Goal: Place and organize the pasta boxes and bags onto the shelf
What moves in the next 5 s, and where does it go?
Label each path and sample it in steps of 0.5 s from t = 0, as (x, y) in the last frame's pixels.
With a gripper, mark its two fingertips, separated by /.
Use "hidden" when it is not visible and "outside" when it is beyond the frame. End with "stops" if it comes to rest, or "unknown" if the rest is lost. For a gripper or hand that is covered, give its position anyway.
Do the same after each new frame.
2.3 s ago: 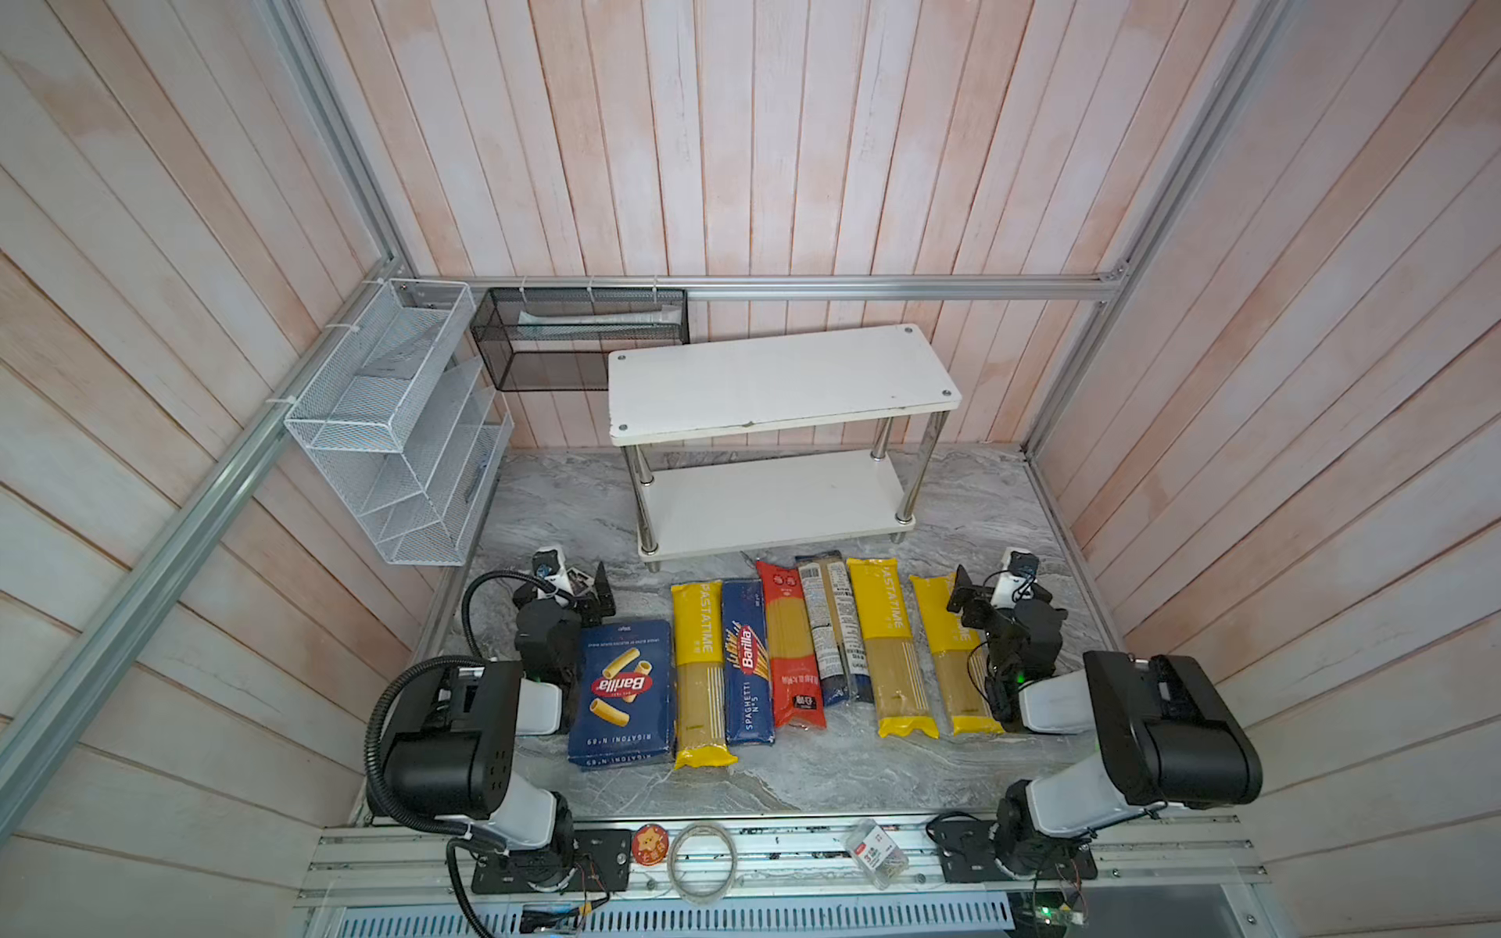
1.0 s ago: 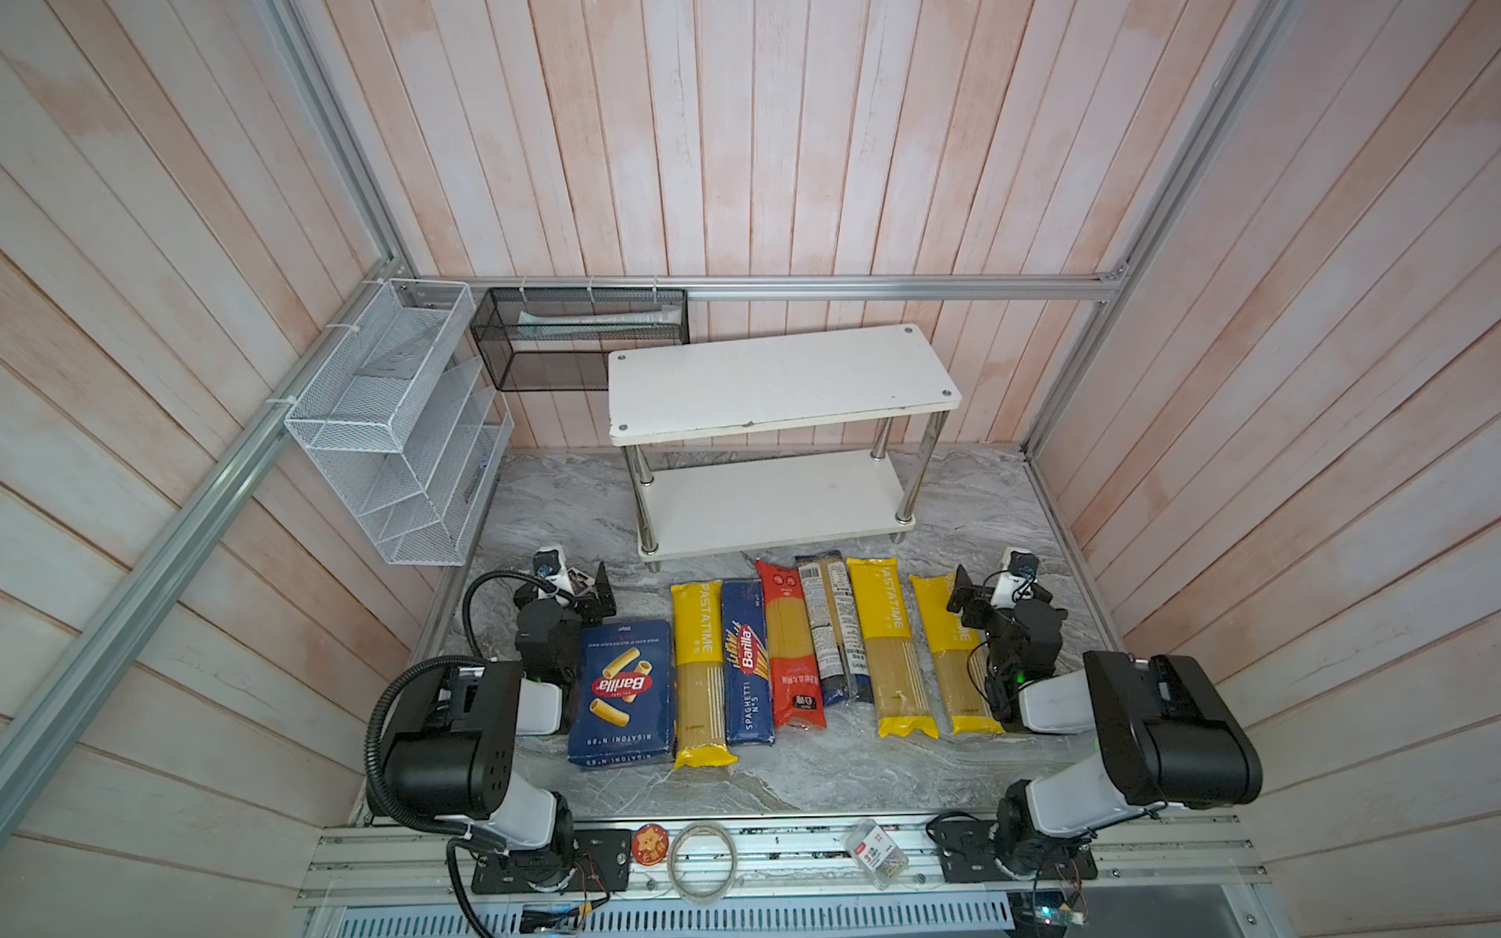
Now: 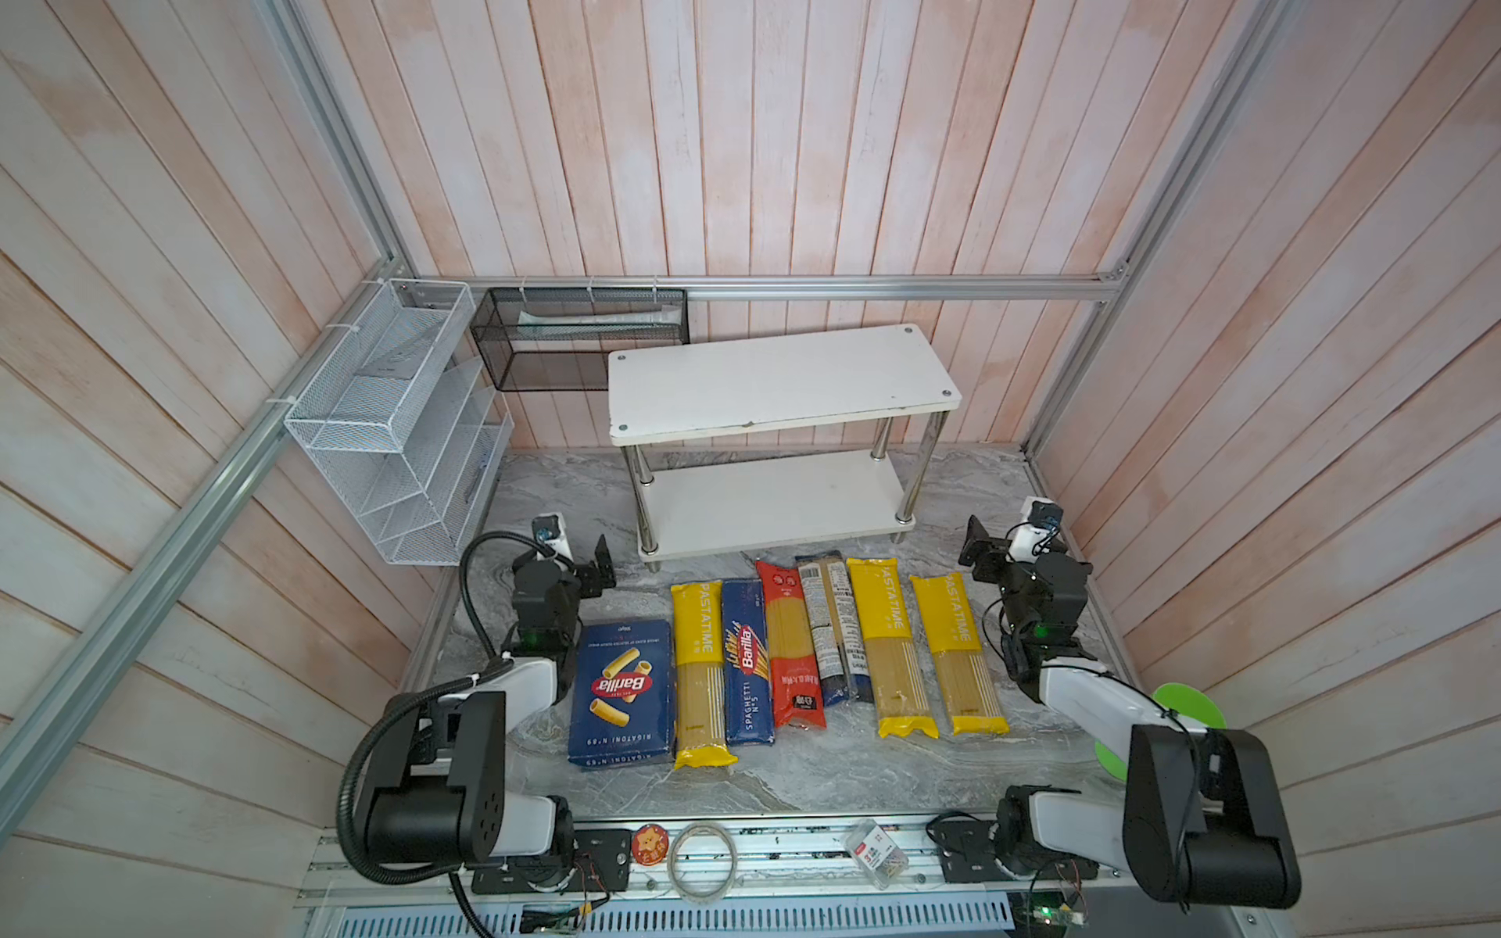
robot's left gripper: (544, 543)/(602, 536) (596, 554)/(654, 554) (625, 592)/(679, 599) (637, 583)/(690, 598) stops
robot's right gripper: (972, 519)/(1027, 527) (893, 574)/(945, 571) (880, 625)/(929, 625) (870, 646)/(919, 644) (865, 652)/(914, 648) (871, 651)/(922, 647) (866, 651)/(916, 648) (867, 649)/(914, 646) (870, 649)/(912, 647) (869, 649)/(907, 648) (883, 644)/(898, 644)

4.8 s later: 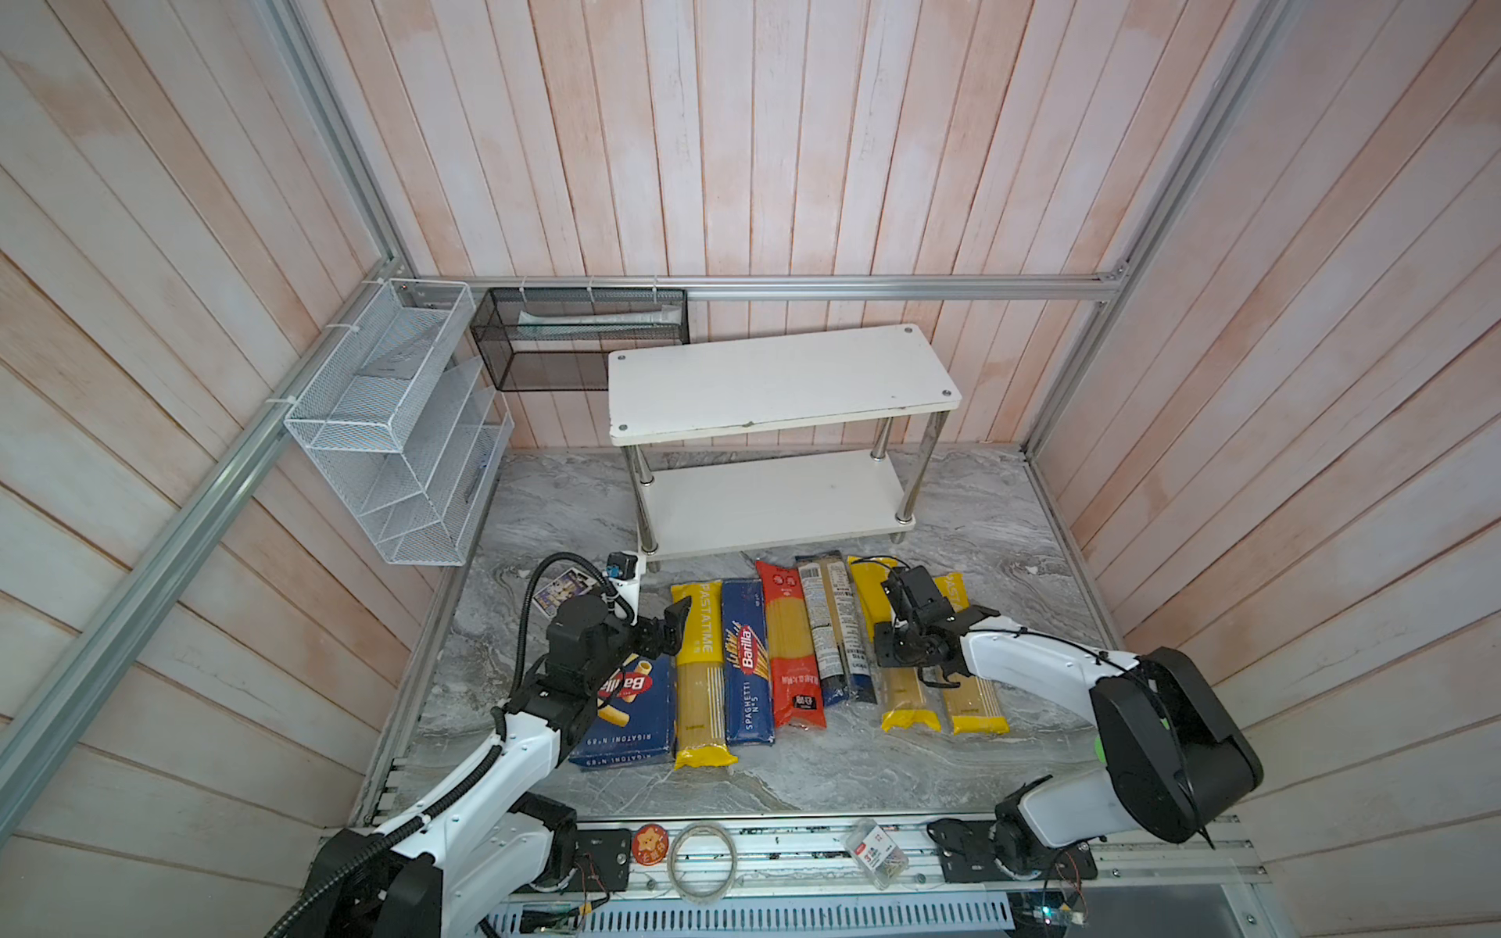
yellow spaghetti bag: (891, 643) (895, 644) (904, 643) (909, 621) (912, 590) (924, 575) (945, 537) (933, 481) (957, 403) (940, 364) (928, 353)
robot's right gripper: (878, 647)/(901, 646) (887, 646)/(900, 646) (895, 648)/(907, 648) (904, 631)/(916, 631) (903, 581)/(916, 581) (915, 577)/(928, 576) (936, 543)/(950, 542) (926, 489)/(939, 487) (945, 412)/(959, 411) (927, 372)/(940, 371) (916, 368)/(928, 367)

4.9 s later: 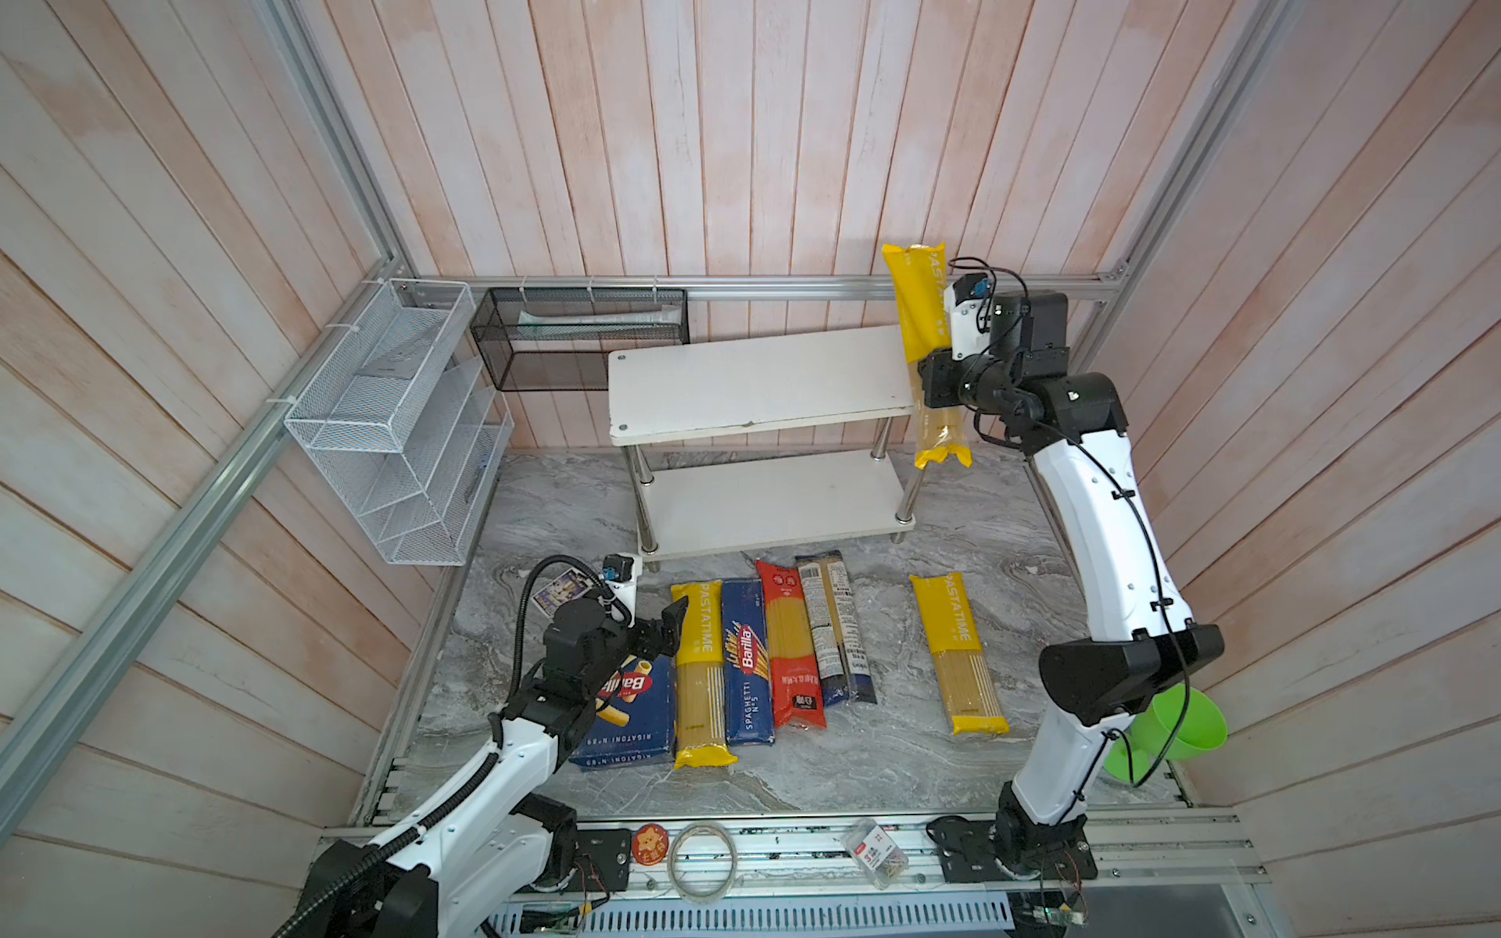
robot's right gripper: (918, 366)/(931, 364) (913, 360)/(925, 359) (911, 346)/(923, 345) (899, 336)/(924, 335) (914, 336)/(949, 333) (945, 398)/(980, 396) (934, 464)/(963, 463) (912, 445)/(937, 445) (904, 434)/(930, 435) (899, 420)/(925, 422) (917, 443)/(949, 442)

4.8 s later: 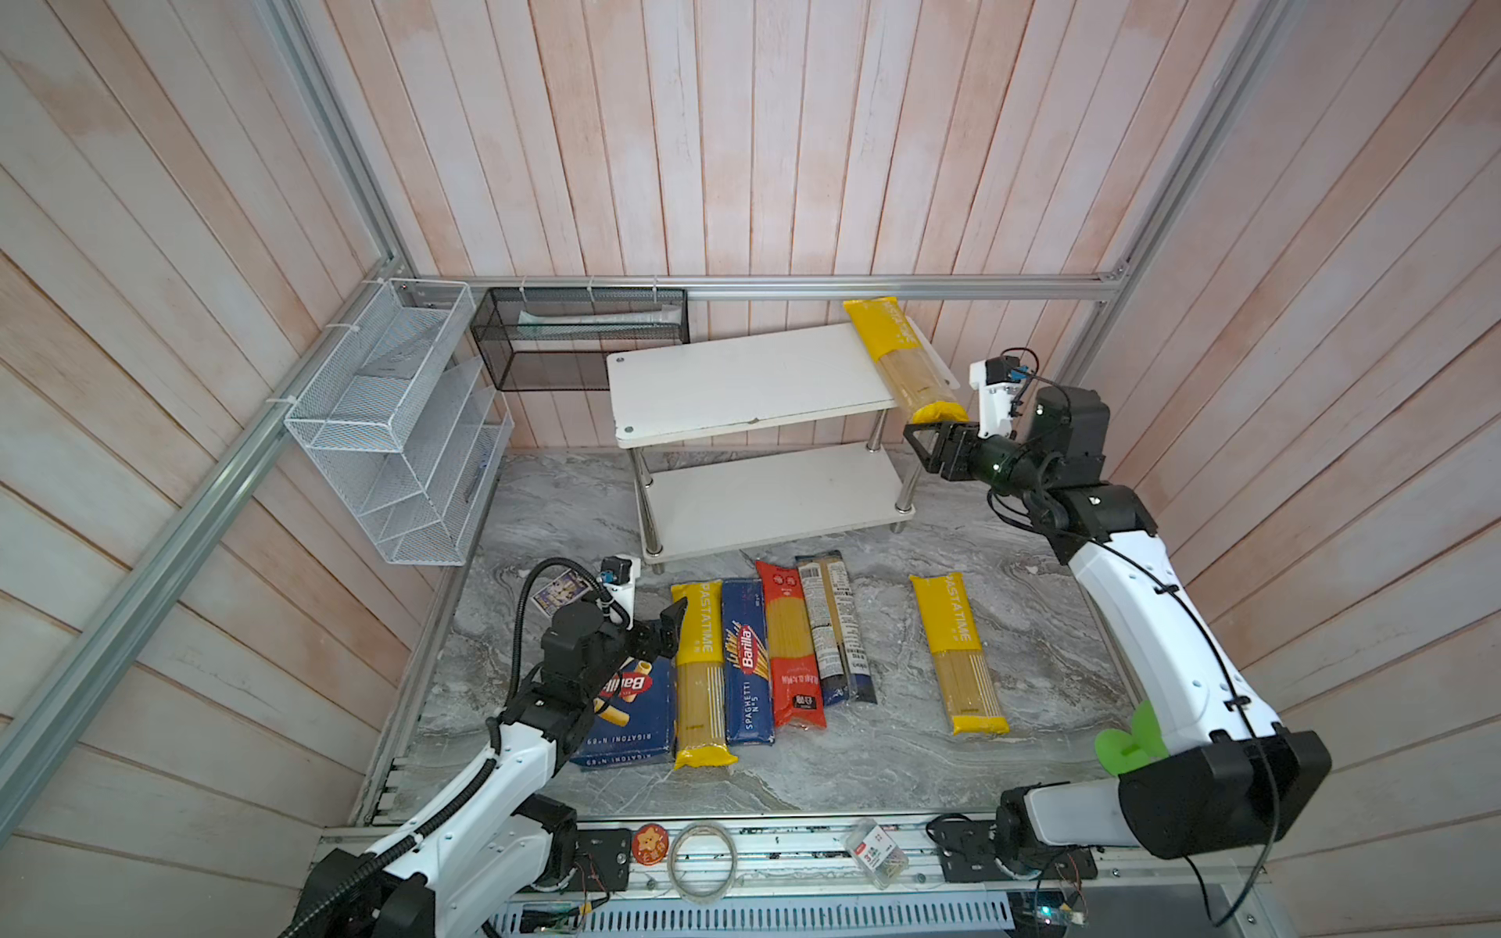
yellow spaghetti bag: (957, 652) (957, 652) (957, 652) (957, 652) (957, 652) (957, 652) (956, 653) (954, 654) (945, 654) (931, 652) (923, 653)
robot's left gripper: (630, 586)/(685, 601) (638, 590)/(691, 606) (649, 610)/(698, 627) stops
robot's right gripper: (905, 431)/(935, 431) (928, 504)/(962, 503) (921, 571)/(958, 574) (929, 601)/(975, 612) (936, 625)/(981, 640) (933, 633)/(975, 650) (920, 638)/(960, 655) (929, 635)/(975, 655) (928, 639)/(973, 660) (903, 650)/(948, 665) (901, 641)/(952, 661)

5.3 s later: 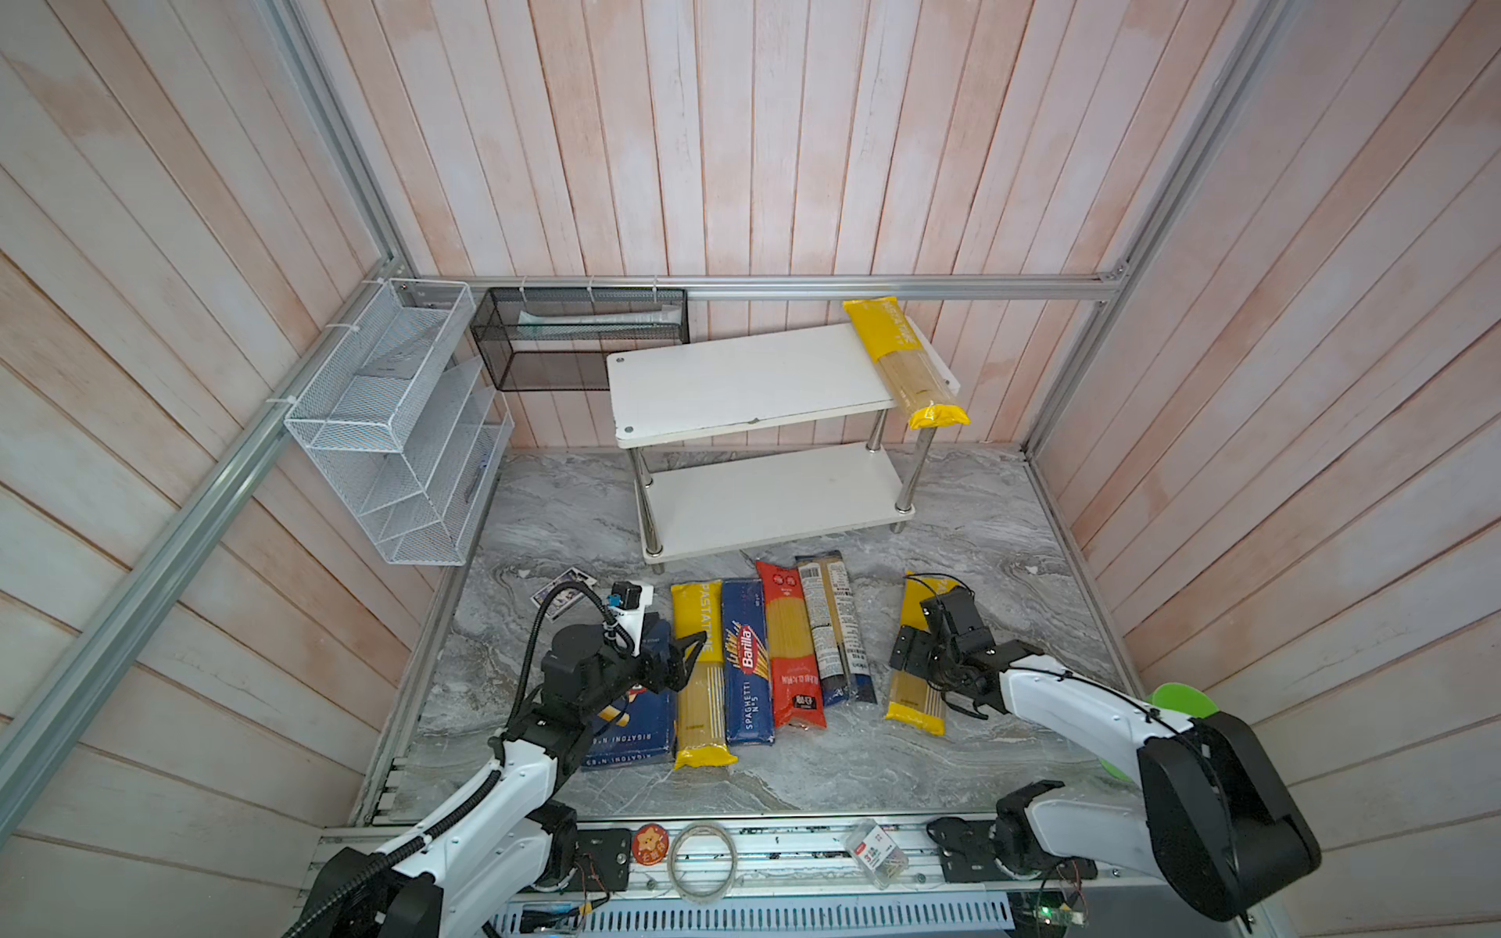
yellow spaghetti bag: (922, 654) (919, 652) (920, 652) (922, 652) (924, 654) (925, 645) (924, 616) (924, 583) (924, 551) (907, 516) (891, 481)
robot's right gripper: (898, 649)/(950, 668) (895, 644)/(946, 660) (900, 647)/(941, 659) (906, 648)/(933, 656) (909, 652)/(929, 658) (914, 650)/(932, 654) (910, 605)/(925, 607) (903, 578)/(919, 578) (910, 553)/(926, 552) (895, 519)/(911, 517) (880, 496)/(894, 493)

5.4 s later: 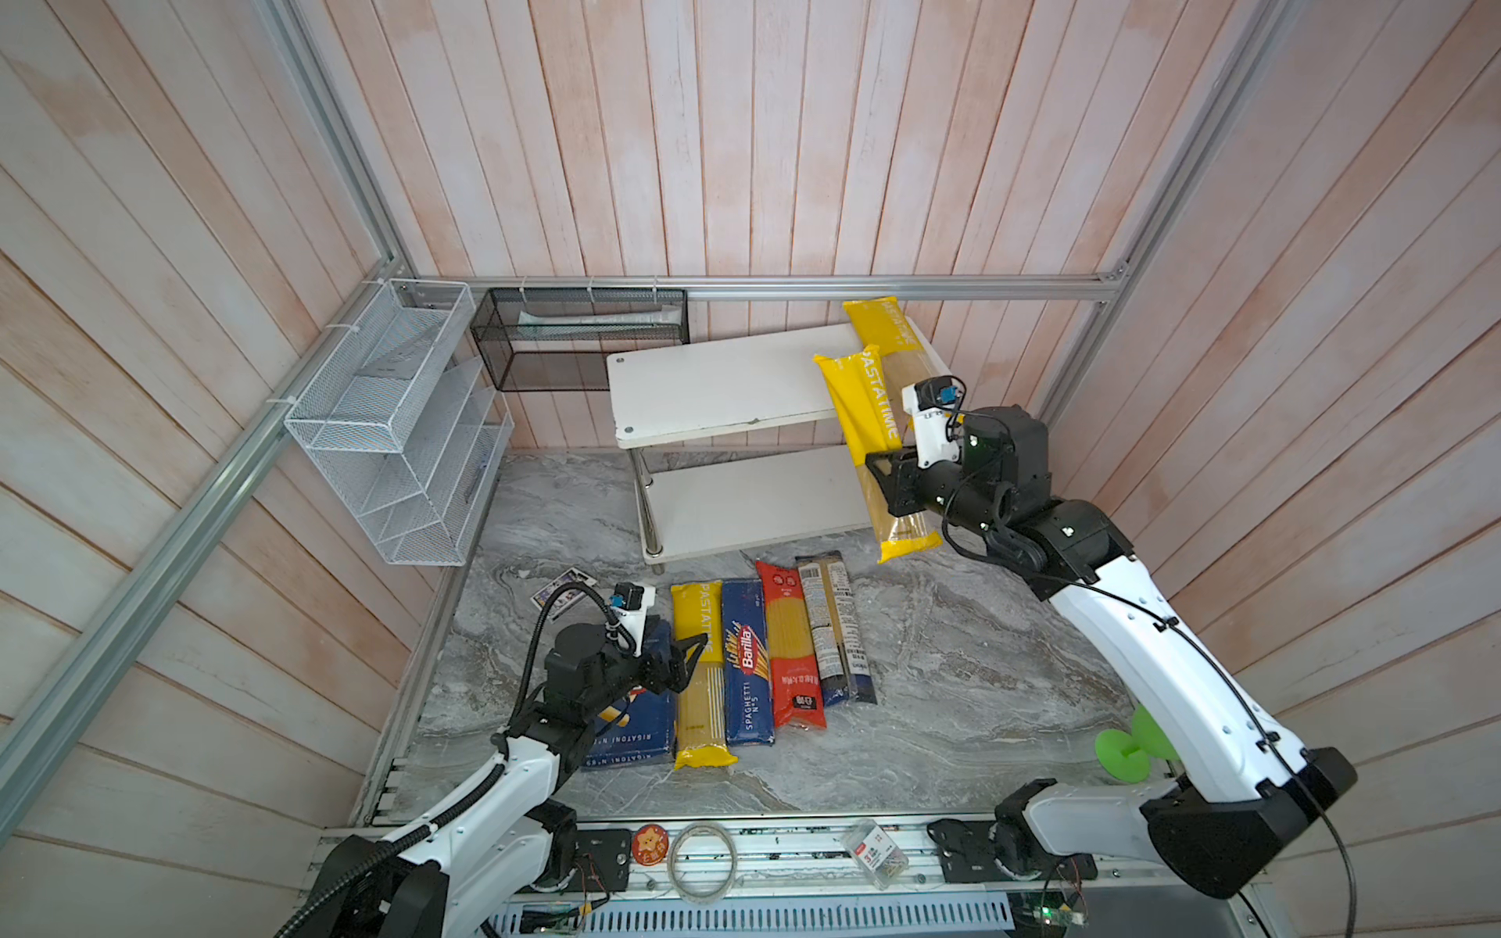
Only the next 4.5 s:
yellow spaghetti bag: (877, 453) (855, 413) (849, 372) (840, 369) (842, 364) (844, 359) (840, 372) stops
robot's right gripper: (867, 457)/(881, 454) (842, 420)/(856, 416) (836, 375)/(850, 372) (830, 372)/(844, 370) (829, 360)/(842, 357) (836, 356)/(850, 355) (831, 349)/(857, 347) (853, 374)/(884, 366) (863, 448)/(893, 438) (840, 451)/(868, 441)

